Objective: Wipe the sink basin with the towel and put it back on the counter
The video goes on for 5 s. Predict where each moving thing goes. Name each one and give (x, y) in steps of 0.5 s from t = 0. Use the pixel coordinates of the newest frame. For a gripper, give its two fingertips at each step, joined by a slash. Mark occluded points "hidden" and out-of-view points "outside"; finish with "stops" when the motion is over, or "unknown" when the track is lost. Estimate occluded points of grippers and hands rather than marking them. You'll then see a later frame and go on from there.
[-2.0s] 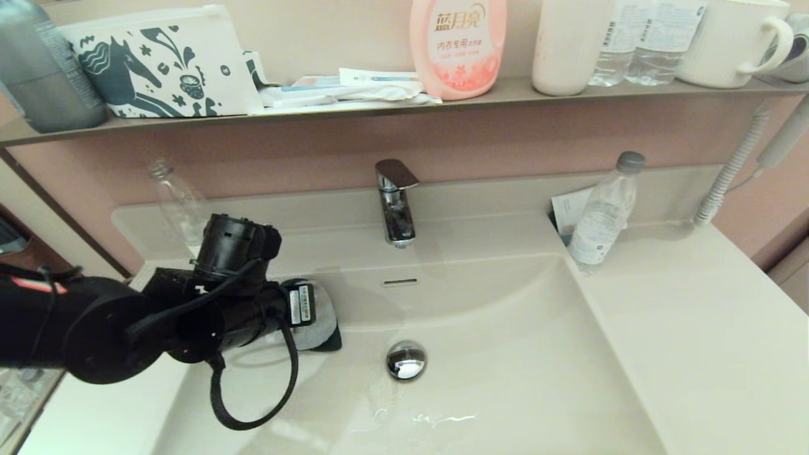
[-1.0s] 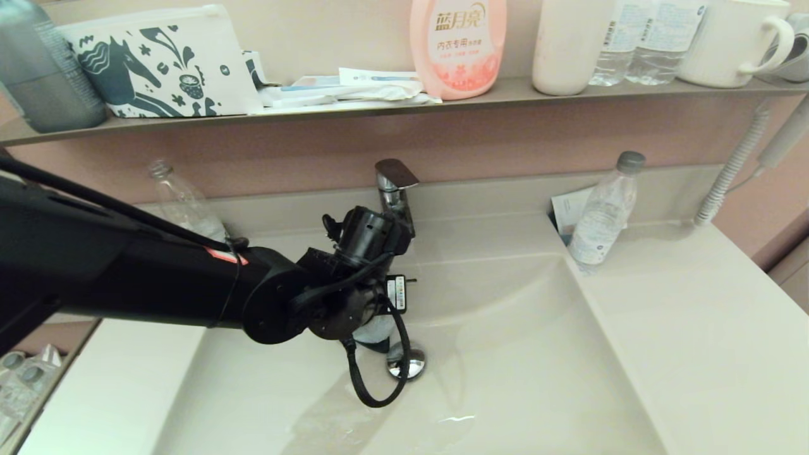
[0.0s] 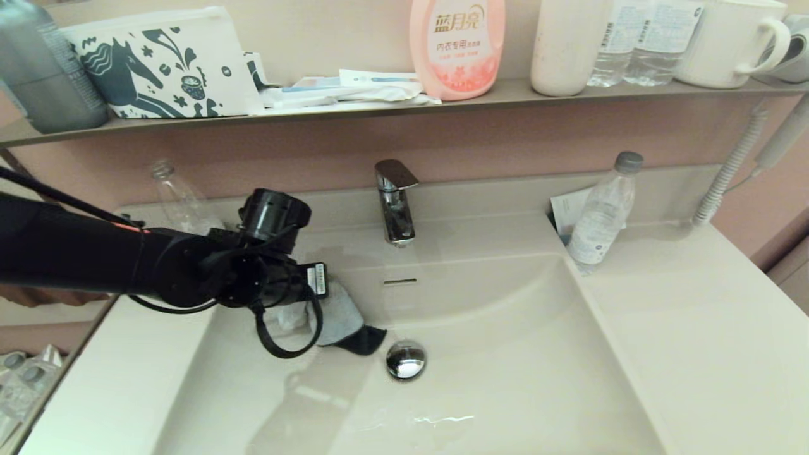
gray and black towel: (329, 318) (282, 320) (278, 317) (307, 320) (336, 322) (359, 323) (299, 288) (292, 258) (301, 247) (305, 260) (306, 261)
robot's left gripper: (301, 282)/(306, 282) (236, 290)/(241, 289) (242, 287)/(247, 287) (309, 293)/(314, 293) (351, 289)/(355, 289) (343, 290)/(348, 290) (269, 272)/(274, 271) (261, 215)/(266, 214) (278, 217)/(283, 216) (275, 254)/(280, 254) (269, 256)/(274, 256)

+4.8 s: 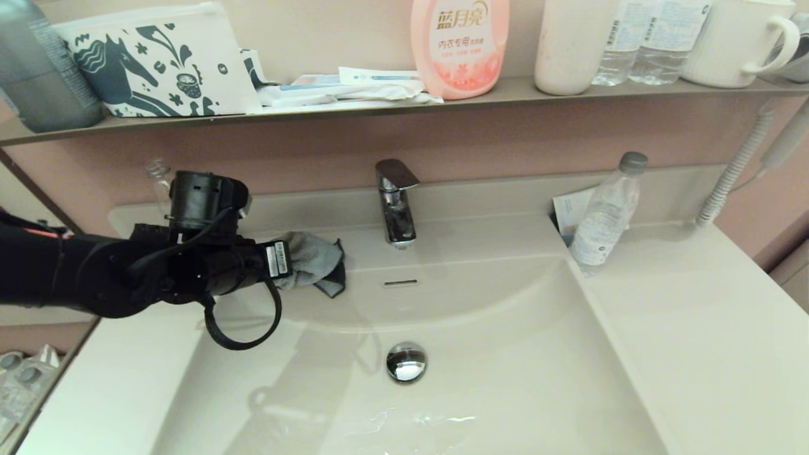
gray and black towel: (307, 263) (303, 259) (305, 254) (332, 255) (333, 257) (316, 259) (300, 262) (280, 263) (315, 262) (341, 266) (319, 279)
robot's left gripper: (271, 257)/(276, 257) (266, 244)/(271, 244) (271, 236)/(275, 235) (310, 240)/(314, 239) (347, 241)/(351, 241) (324, 251)/(328, 251) (262, 258)/(266, 258) (239, 256)/(243, 256) (295, 242)/(299, 242) (326, 243)/(330, 242) (305, 261)/(310, 261)

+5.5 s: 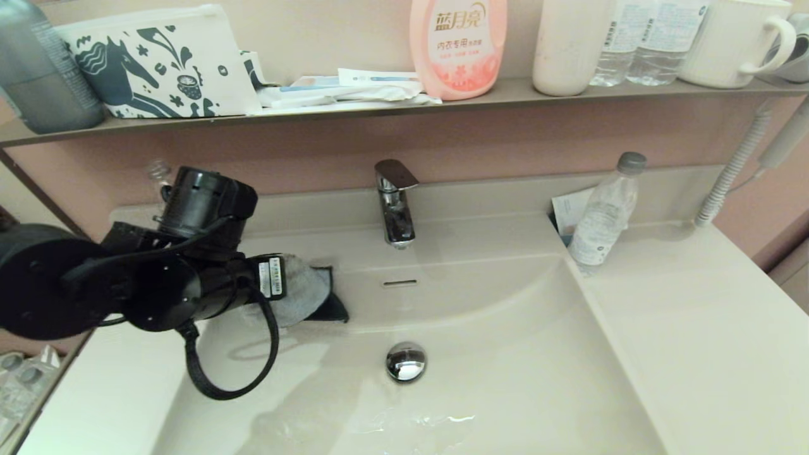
gray and black towel: (298, 292) (231, 315) (200, 316) (168, 319) (124, 346) (93, 353) (72, 360) (67, 382) (79, 411) (102, 424) (118, 425)
robot's left gripper: (256, 275)/(262, 274) (198, 297)/(204, 296) (166, 286)/(171, 282) (129, 289)/(134, 284) (81, 323)/(88, 319) (34, 334)/(42, 331) (3, 341)/(12, 337) (9, 363)/(19, 360) (28, 393)/(37, 389) (30, 419)/(77, 401) outside/(83, 371)

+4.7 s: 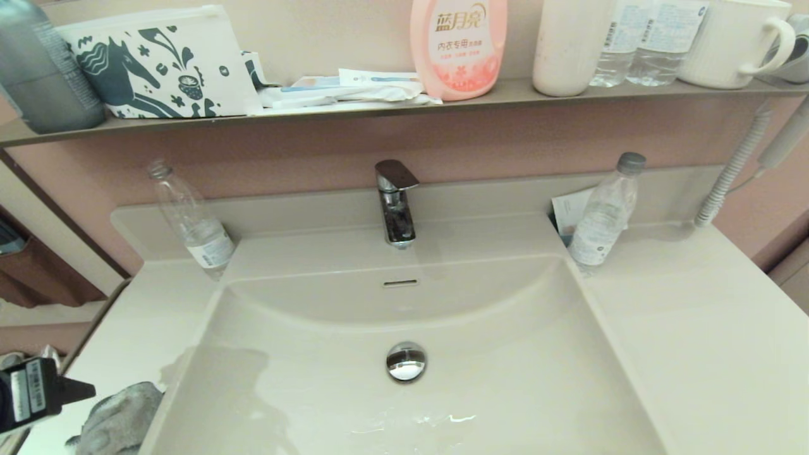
robot's left gripper: (14, 418)/(82, 393) outside/(77, 369) (77, 364)/(79, 363) (81, 352)/(83, 351) outside/(1, 428) outside outside outside outside outside outside

